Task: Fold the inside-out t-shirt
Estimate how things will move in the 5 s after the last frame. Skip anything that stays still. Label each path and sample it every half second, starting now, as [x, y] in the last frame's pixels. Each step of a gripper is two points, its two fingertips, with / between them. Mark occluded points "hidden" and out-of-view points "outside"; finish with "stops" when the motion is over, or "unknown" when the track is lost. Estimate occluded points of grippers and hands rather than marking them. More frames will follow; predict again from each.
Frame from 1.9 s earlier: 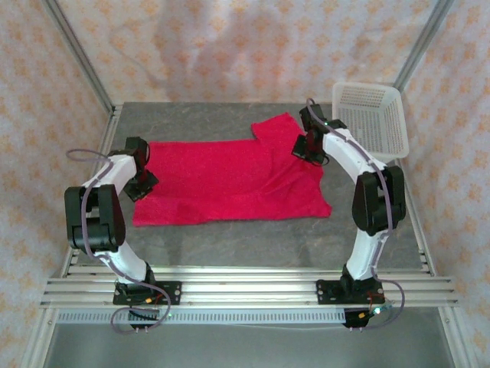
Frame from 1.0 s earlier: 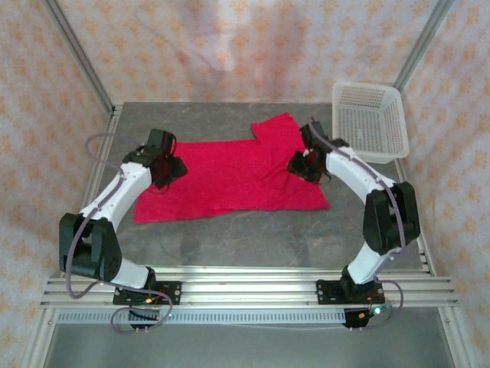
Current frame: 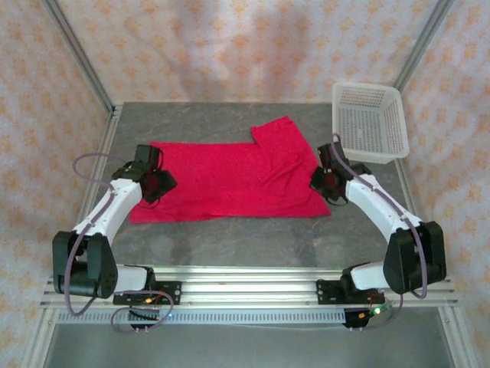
robot's left gripper: [156, 194]/[170, 185] [164, 190]/[176, 182] [169, 193]/[181, 187] [173, 191]/[185, 185] [172, 191]/[184, 185] [172, 191]/[184, 185] [173, 191]/[185, 185] stops
robot's right gripper: [315, 186]/[320, 189] [288, 154]/[291, 155] [280, 163]/[285, 164] [281, 177]/[293, 180] [280, 163]/[288, 164] [281, 173]/[281, 173] [283, 156]/[283, 156] [274, 172]/[280, 172] [274, 183]/[287, 184] [282, 182]/[282, 182] [282, 168]/[283, 168]

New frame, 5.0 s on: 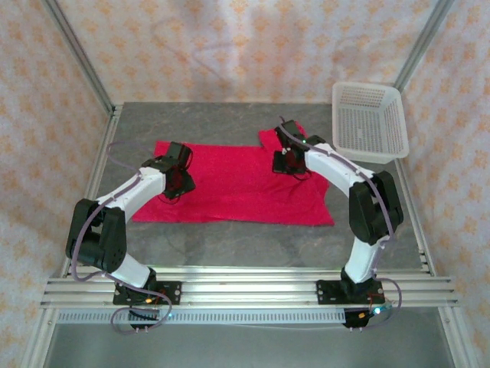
red t-shirt: [240, 180] [240, 180] [240, 180] [240, 180] [240, 180] [240, 180] [240, 180] [240, 180] [237, 192] [236, 195] [236, 199]
robot's left gripper: [177, 191]/[187, 187] [161, 150]/[176, 142] [162, 145]/[175, 139] [152, 144]/[165, 138] [160, 145]/[161, 144] [161, 148]/[162, 147] [160, 144]/[161, 144] [155, 146]/[156, 145] [150, 165]/[151, 164] [145, 179]/[146, 179] [140, 203]/[148, 198]
robot's right gripper: [282, 169]/[283, 169] [288, 121]/[301, 126] [290, 127]/[302, 133] [287, 125]/[298, 131] [286, 120]/[298, 126] [284, 121]/[296, 126] [291, 123]/[291, 123] [298, 114]/[298, 114] [313, 151]/[313, 151] [328, 177]/[328, 177] [325, 210]/[331, 214]

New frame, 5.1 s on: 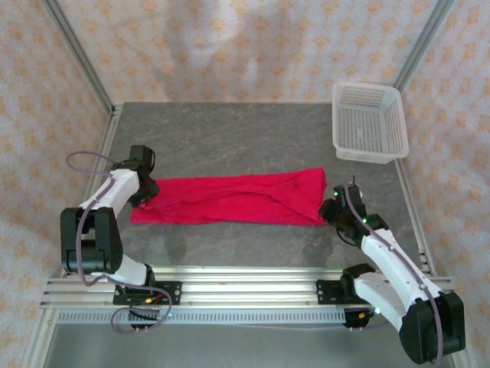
robot's left gripper: [137, 200]/[147, 195] [159, 185]/[168, 180] [161, 186]/[170, 182] [160, 186]/[168, 182] [158, 185]/[165, 181] [138, 191]/[148, 182] [140, 202]/[148, 194] [147, 197]/[147, 197] [143, 172]/[144, 172] [153, 160]/[153, 160] [137, 166]/[147, 158]
robot's right gripper: [325, 208]/[333, 213] [292, 182]/[304, 186] [283, 179]/[292, 180] [285, 182]/[285, 182] [277, 216]/[279, 216] [275, 181]/[290, 185] [270, 181]/[283, 185] [269, 181]/[282, 186] [279, 194]/[292, 198] [279, 194]/[292, 198] [275, 187]/[289, 192]

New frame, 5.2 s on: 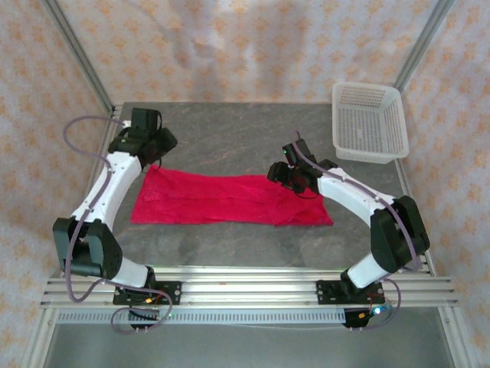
red t-shirt: [231, 199] [232, 200] [234, 202] [234, 202] [234, 202] [235, 200] [237, 198] [218, 200] [199, 200] [188, 201] [187, 202]
robot's left gripper: [156, 152]/[169, 142] [159, 191]/[168, 180] [148, 183]/[161, 172] [155, 168]/[171, 158] [159, 181]/[174, 171] [181, 185]/[196, 176] [159, 178]/[171, 165] [145, 190]/[155, 174] [143, 194]/[152, 178] [143, 197]/[152, 182] [142, 199]/[150, 186]
robot's right gripper: [273, 176]/[288, 182] [295, 194]/[307, 204] [304, 190]/[323, 201] [309, 196]/[330, 204] [313, 197]/[314, 197] [328, 189]/[328, 189] [303, 172]/[304, 172] [234, 172]/[234, 172] [192, 178]/[193, 178] [160, 186]/[174, 186] [209, 189]/[214, 190]

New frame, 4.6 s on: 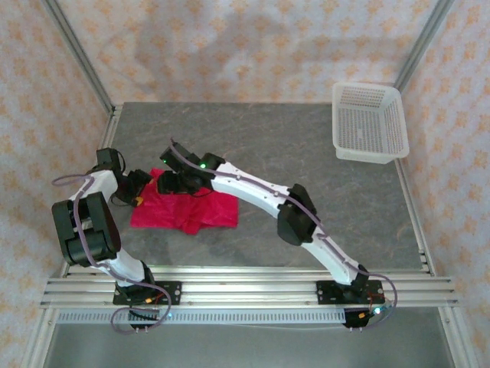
red t-shirt: [186, 202] [187, 202] [209, 197] [237, 192] stops
robot's left gripper: [141, 198]/[150, 183] [146, 202]/[154, 189] [179, 199]/[189, 188] [216, 169]/[236, 164] [226, 182]/[238, 181] [211, 197]/[211, 197] [185, 212]/[200, 208] [194, 188]/[206, 182] [205, 167]/[206, 166] [189, 181]/[195, 178] [189, 195]/[200, 188]
robot's right gripper: [162, 189]/[177, 188] [215, 196]/[217, 196] [271, 186]/[272, 186] [282, 171]/[286, 172] [281, 175]/[286, 177] [269, 186]/[272, 188] [265, 185]/[271, 187] [260, 181]/[268, 184] [263, 197]/[271, 201] stops

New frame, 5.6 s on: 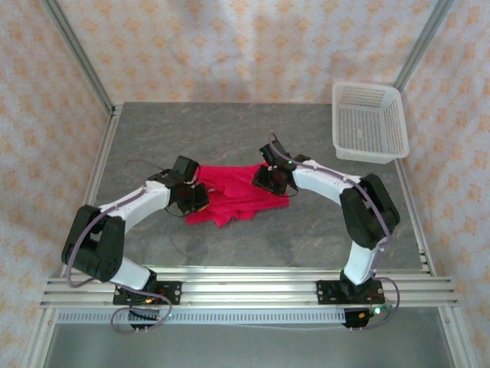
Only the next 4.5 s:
red t-shirt: [234, 192] [231, 193] [230, 195] [233, 195] [239, 194] [245, 193] [247, 197] [245, 205] [244, 206] [249, 201]
robot's left gripper: [206, 204]/[206, 204] [200, 217]/[200, 217] [191, 211]/[204, 204] [207, 193]/[216, 189] [233, 155]/[245, 152] [203, 175]/[214, 171] [209, 188]/[216, 185] [217, 168]/[224, 166] [223, 178]/[226, 177] [226, 167]/[227, 167]
robot's right gripper: [257, 184]/[266, 188] [261, 189]/[271, 192] [260, 188]/[270, 192] [267, 181]/[272, 183] [263, 220]/[268, 222] [256, 167]/[265, 171] [260, 181]/[265, 182] [269, 172]/[279, 175] [272, 186]/[277, 188] [279, 172]/[279, 172]

